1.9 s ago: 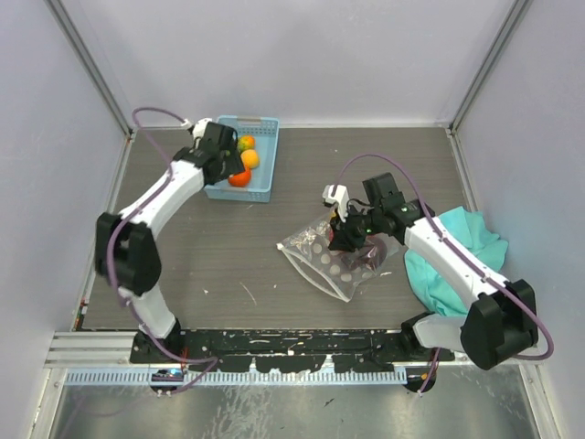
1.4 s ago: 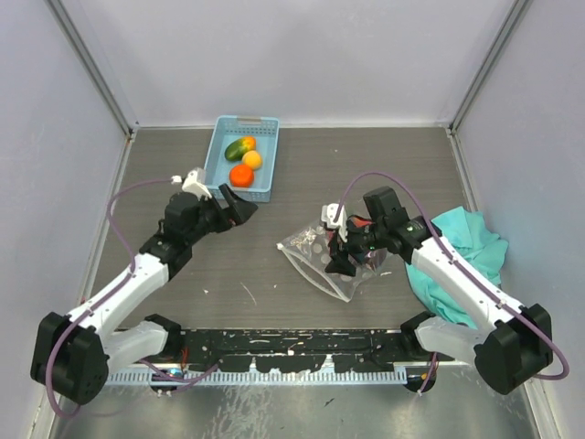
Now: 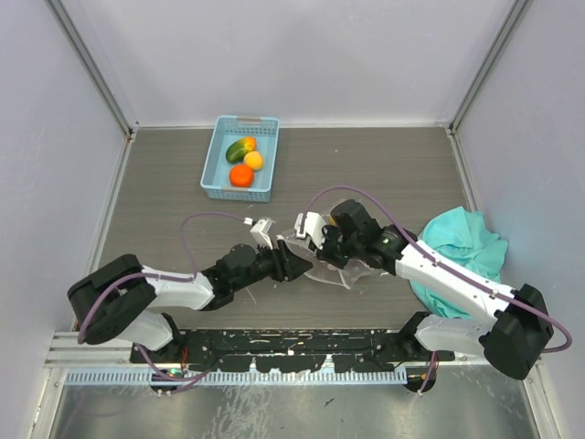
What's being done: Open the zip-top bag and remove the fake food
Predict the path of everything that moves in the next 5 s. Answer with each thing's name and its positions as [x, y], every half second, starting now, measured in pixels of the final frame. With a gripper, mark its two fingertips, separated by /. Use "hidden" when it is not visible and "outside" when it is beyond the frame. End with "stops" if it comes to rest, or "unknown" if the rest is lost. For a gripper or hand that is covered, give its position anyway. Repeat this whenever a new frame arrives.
clear polka-dot zip-top bag: [336, 251] [341, 252] [345, 250] [344, 251] [342, 254] [339, 257] [337, 259] [332, 255] [328, 254] [326, 255] [323, 255]
bright red apple: hidden [340, 240] [341, 237] [336, 237] [329, 242] [321, 245] [315, 247] [304, 252] [292, 255] [286, 256] [276, 254]
dark maroon apple: hidden [370, 255] [370, 254] [367, 257] [362, 262] [358, 268] [353, 274] [354, 271] [356, 269] stops
small yellow-green mango: [336, 219] [342, 215] [344, 212] [340, 216] [336, 222] [333, 227] [330, 230] [334, 230] stops
orange-red tomato: hidden hidden [366, 230] [363, 235] [359, 242] [356, 248] [353, 252] [355, 249] stops
small dark purple fruit: hidden [348, 258] [348, 258] [345, 261] [342, 265] [339, 268] stops
robot's left gripper: [302, 262]/[311, 263] [314, 259]/[325, 261] [312, 256]/[325, 261] [314, 251]/[328, 260] [310, 245]/[328, 260] [309, 240]/[332, 258] [309, 243]/[326, 255] [300, 247]/[319, 258] [289, 256]/[308, 262] [277, 255]/[296, 256] [266, 255]/[285, 253]
robot's right gripper: [318, 257]/[318, 257] [315, 259]/[316, 254] [344, 220]/[350, 214] [355, 220]/[355, 220] [343, 235]/[343, 235] [332, 248]/[332, 248] [330, 252]/[330, 252] [337, 246]/[337, 245] [340, 246]/[341, 245] [336, 241]/[338, 238] [333, 243]/[335, 239]

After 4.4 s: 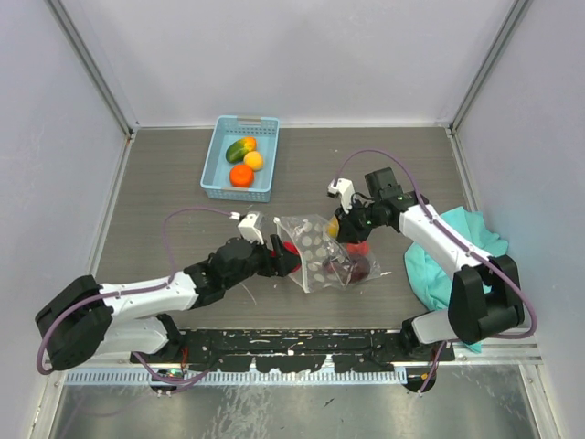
bright red apple: [288, 255] [279, 257] [269, 247] [262, 231] [256, 211] [252, 191] [248, 173] [248, 164] [252, 172] [255, 179] [256, 178]
robot's left gripper: [280, 255]/[299, 257] [269, 256]/[287, 255] [259, 249]/[278, 245] [253, 232]/[270, 225] [248, 213]/[265, 204] [246, 192]/[261, 181] [243, 176]/[258, 164] [241, 165]/[257, 153] [233, 166]/[256, 152] [220, 167]/[246, 156] [205, 195]/[232, 188]
robot's right gripper: [338, 240]/[339, 238] [333, 242]/[335, 239] [333, 244]/[335, 240] [333, 244]/[335, 240] [333, 244]/[335, 240] [333, 245]/[335, 240] [332, 246]/[334, 240] [332, 248]/[334, 242] [332, 248]/[334, 242] [331, 251]/[333, 242] [332, 261]/[332, 241]

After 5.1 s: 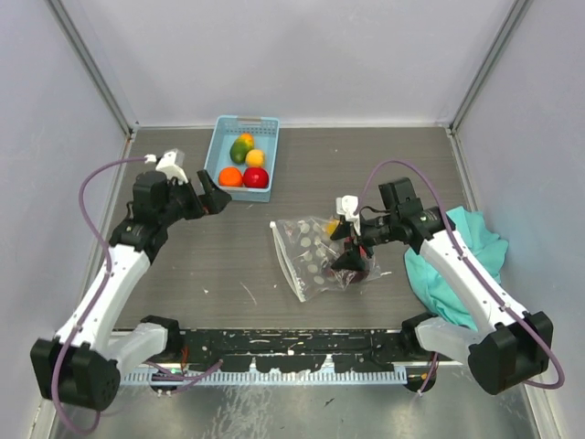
small yellow-green mango: [337, 227] [337, 227] [337, 227] hidden hidden [340, 225] [341, 223] [333, 222] [325, 221] stops
orange-red tomato: [357, 247] hidden [355, 248] [355, 248] hidden [356, 240] [358, 241] [353, 237] [347, 233] hidden hidden
robot's left gripper: [203, 201]/[230, 196] [212, 237]/[233, 233] [227, 256]/[240, 249] [246, 270]/[259, 265] [238, 269]/[251, 263] [231, 272]/[245, 266] [233, 272]/[247, 266] [245, 269]/[257, 264] [256, 265]/[265, 262] [269, 272]/[280, 270] [286, 273]/[296, 274]
robot's right gripper: [331, 266]/[330, 239] [323, 283]/[314, 248] [306, 268]/[311, 238] [293, 262]/[303, 235] [274, 262]/[288, 235] [274, 255]/[294, 230] [293, 257]/[306, 239] [304, 240]/[304, 240] [296, 247]/[296, 247] [301, 256]/[301, 256] [300, 258]/[300, 258]

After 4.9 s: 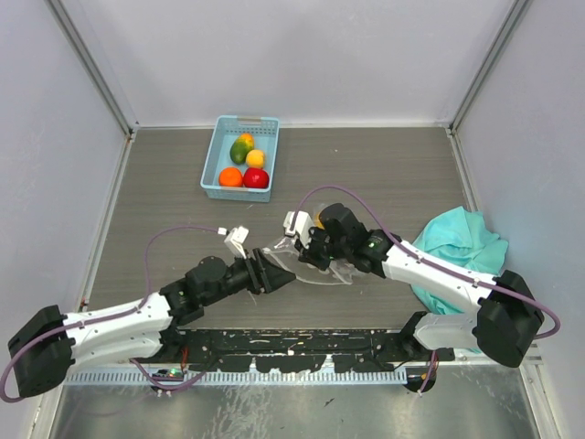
clear polka-dot zip-top bag: [322, 249] [327, 248] [330, 249] [333, 249] [334, 250] [332, 253] [330, 255] stops
dark maroon apple: hidden hidden hidden hidden [360, 254] [357, 260] [353, 266] [353, 267] [350, 267] [348, 268] [344, 269]
small yellow-green mango: [324, 219] [324, 219] [324, 221] [324, 222] [324, 223] [322, 227] [320, 231] [322, 232] stops
robot's left gripper: [284, 273]/[294, 274] [302, 266]/[308, 267] [309, 270]/[314, 272] [310, 267]/[316, 270] [311, 265]/[318, 269] [311, 268]/[318, 271] [315, 264]/[326, 269] [316, 267]/[326, 271] [318, 271]/[328, 277] [319, 273]/[329, 280] [318, 271]/[334, 283]
robot's right gripper: [300, 258]/[300, 258] [301, 256]/[301, 256] [302, 261]/[305, 253] [334, 234]/[343, 223] [356, 237]/[361, 233] [354, 243]/[357, 241] [348, 251]/[351, 248] [353, 243]/[362, 229] [378, 281]/[366, 253] [367, 275]/[357, 254] [360, 270]/[357, 262]

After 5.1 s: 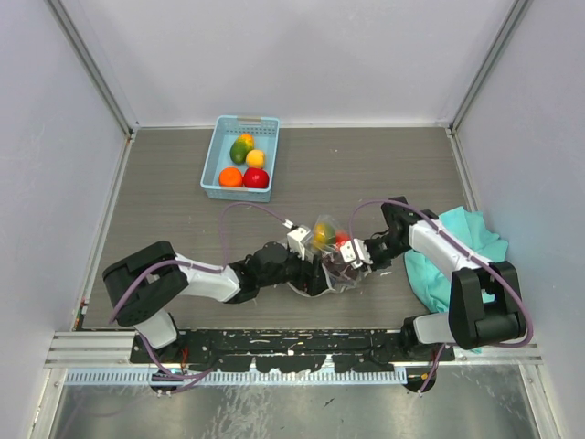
dark maroon apple: [344, 269] [338, 271] [333, 273] [327, 274] [325, 275] [323, 275] [319, 276] [314, 277] [310, 279] stops
orange-red tomato: [342, 241] [341, 245] [340, 249] [339, 250] [340, 250] [340, 251] [342, 249] [345, 246] [348, 244] [351, 242] [354, 240]
small dark purple fruit: [331, 260] hidden hidden hidden hidden hidden hidden hidden [317, 259] [319, 257] [321, 255]
robot's left gripper: [318, 271]/[335, 283] [323, 273]/[338, 280] [322, 275]/[340, 284] [321, 275]/[341, 284] [320, 277]/[342, 284] [323, 277]/[339, 283] [311, 278]/[327, 284] [305, 280]/[320, 285] [303, 279]/[317, 282] stops
robot's right gripper: [359, 269]/[357, 263] [352, 270]/[352, 270] [351, 273]/[351, 273] [349, 274]/[349, 274] [346, 278]/[346, 278] [347, 275]/[347, 275] [350, 270]/[350, 270] [357, 267]/[357, 267] [363, 262]/[363, 262] [365, 260]/[365, 260] [369, 258]/[369, 258]

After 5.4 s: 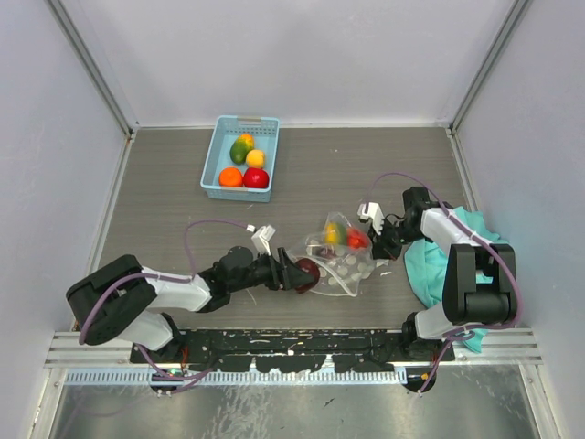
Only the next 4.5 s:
dark maroon apple: [305, 274] [299, 272] [291, 267] [275, 248] [254, 209] [241, 184] hidden hidden [226, 161] [226, 161]
robot's left gripper: [300, 276]/[311, 277] [294, 274]/[306, 275] [284, 269]/[296, 270] [270, 256]/[283, 256] [244, 212]/[259, 208] [228, 177]/[247, 171] [219, 158]/[240, 157] [210, 147]/[239, 152] [216, 157]/[248, 159] [250, 220]/[265, 216]
robot's right gripper: [371, 256]/[371, 256] [375, 254]/[375, 254] [377, 253]/[377, 253] [377, 253]/[377, 253] [377, 253]/[377, 253] [377, 253]/[377, 253] [377, 253]/[377, 252] [376, 251]/[377, 249] [376, 249]/[382, 236] [377, 242]/[383, 224]

